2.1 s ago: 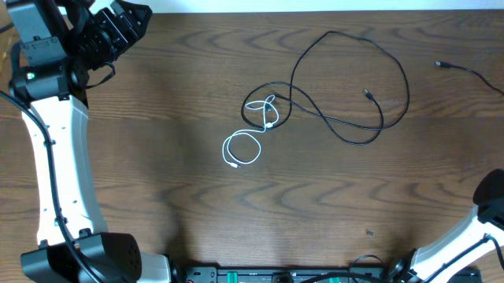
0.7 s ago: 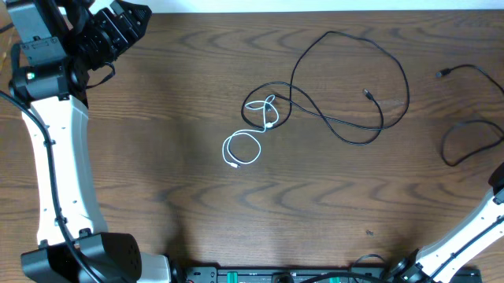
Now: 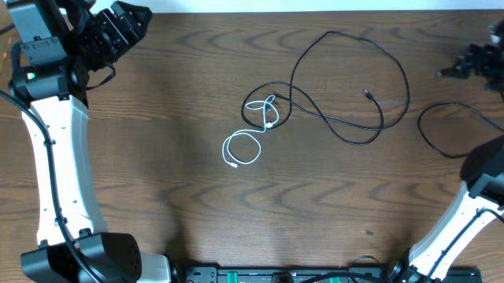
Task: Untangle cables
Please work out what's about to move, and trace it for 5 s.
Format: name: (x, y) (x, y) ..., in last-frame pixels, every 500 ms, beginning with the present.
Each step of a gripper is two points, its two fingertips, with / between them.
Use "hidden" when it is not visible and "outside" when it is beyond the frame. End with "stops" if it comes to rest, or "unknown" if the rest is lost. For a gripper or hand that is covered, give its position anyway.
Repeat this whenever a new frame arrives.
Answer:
short black cable: (466, 116) (466, 116) (466, 116) (466, 116) (478, 114) (489, 113) (492, 112) (487, 112) stops
robot's left gripper: (131, 32)/(150, 15) (153, 38)/(174, 25) (152, 38)/(174, 26) (152, 39)/(174, 26) (152, 39)/(174, 26) (152, 39)/(174, 26) (152, 39)/(174, 26) (152, 39)/(174, 27) (152, 38)/(175, 28) (201, 55)/(228, 53) (244, 87)/(267, 100)
robot's right gripper: (445, 71)/(481, 83) (407, 90)/(431, 100) (408, 116)/(432, 123) (407, 137)/(433, 141) (426, 130)/(426, 130) (475, 110)/(475, 110) (484, 82)/(499, 95) (473, 72)/(502, 95) (477, 75)/outside (406, 75)/(442, 84) (380, 75)/(415, 80)

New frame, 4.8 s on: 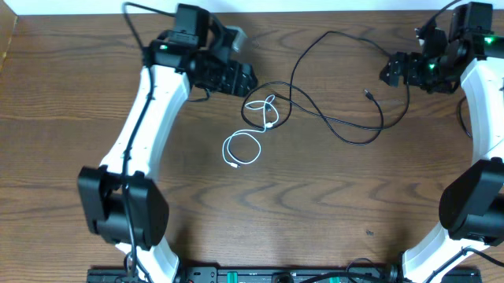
white cable: (250, 131) (250, 131) (250, 131) (252, 128) (255, 104) (258, 71) (251, 60) (244, 49) (244, 48) (239, 47) (225, 52)
long black cable: (329, 94) (329, 94) (329, 94) (329, 94) (326, 93) (319, 92) (316, 91) (313, 90) (313, 90) (314, 90) (309, 93)
robot's left gripper: (233, 79)/(258, 86) (251, 103)/(268, 120) (261, 103)/(270, 117) (265, 112)/(266, 113) (267, 71)/(268, 72) (266, 22)/(267, 23) outside outside outside outside outside
robot's right gripper: (381, 75)/(416, 80) (380, 75)/(415, 80) (380, 75)/(415, 80) (379, 75)/(415, 80) (372, 73)/(407, 77) (353, 70)/(386, 72) (304, 68)/(331, 58) (271, 75)/(292, 59) (252, 71)/(266, 55) (270, 63)/(270, 63) (260, 65)/(286, 53)

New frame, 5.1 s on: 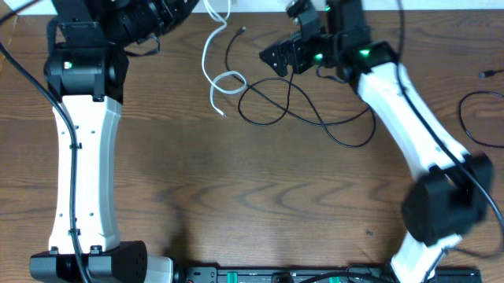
white cable: (221, 53) (220, 61) (222, 64) (231, 64) (287, 48) (344, 32) (400, 17) (440, 21) (470, 31) (471, 46) (472, 46)
robot's left gripper: outside (199, 5)/(199, 4) (196, 5)/(196, 3) (212, 7)/(212, 6) (235, 13)/(235, 11) (215, 37)/(226, 4) (207, 33)/(225, 6) (206, 32)/(226, 8) (205, 32)/(225, 7) (206, 31)/(231, 14) (189, 45)/(219, 36)
robot's right gripper: (260, 54)/(287, 39) (251, 61)/(272, 36) (245, 57)/(263, 29) (233, 55)/(249, 21) (239, 37)/(239, 37) outside outside outside outside (495, 9)/outside (406, 0)/(439, 9)

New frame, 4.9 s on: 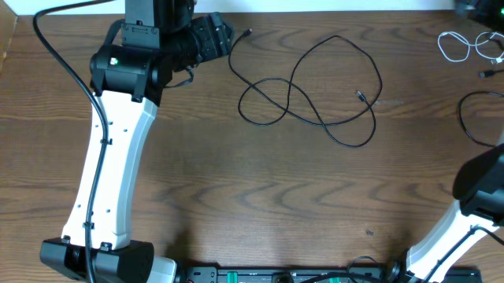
long black cable: (308, 94) (308, 94) (308, 94) (308, 94) (308, 94) (306, 96) (298, 98) (307, 96) (336, 85) (426, 91) (473, 130)
robot's left gripper: (199, 41)/(229, 32) (159, 60)/(187, 50) (159, 76)/(186, 67) (156, 77)/(183, 66) (156, 77)/(183, 66) (156, 77)/(183, 66) (156, 77)/(183, 67) (156, 77)/(183, 67) (155, 75)/(183, 65) (155, 73)/(183, 63) (155, 70)/(182, 60)
robot's right gripper: outside/(479, 3) (316, 32)/(348, 28) (264, 75)/(293, 63) (267, 85)/(295, 73) (267, 101)/(293, 88) (265, 111)/(287, 93) (269, 110)/(274, 105) (281, 104)/(281, 104) (332, 56)/(332, 56) (478, 33)/(478, 33) outside

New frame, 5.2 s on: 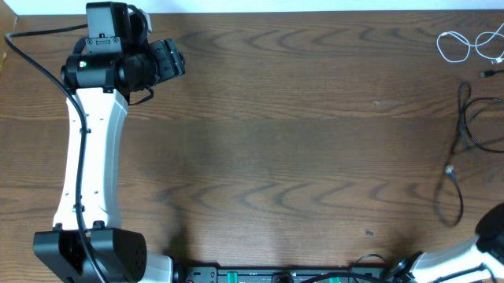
long black cable: (472, 149) (471, 154) (471, 158) stops
robot's right gripper: outside outside outside (411, 52)/(456, 56) (412, 59)/(465, 59) (413, 59)/(467, 59) (412, 59)/(466, 58) (387, 55)/(441, 45) (393, 31)/(453, 15) (388, 76)/(445, 62) (385, 132)/(439, 123)

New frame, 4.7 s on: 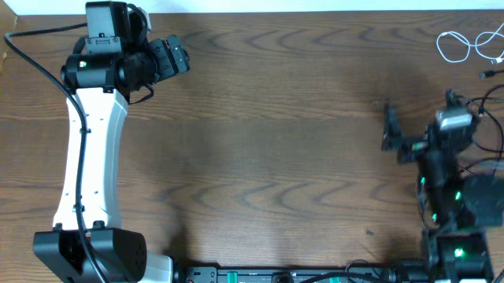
robot's left gripper: (151, 70)/(186, 56) (151, 70)/(186, 56) (151, 70)/(186, 56) (151, 70)/(186, 56) (151, 70)/(186, 56) (151, 70)/(186, 56) (144, 72)/(181, 59) (127, 73)/(168, 61) (130, 110)/(172, 106) (134, 144)/(176, 141) (136, 155)/(177, 152)
robot's right gripper: (386, 103)/(442, 91) (382, 141)/(435, 133) (377, 151)/(427, 143) (367, 161)/(412, 153) stops

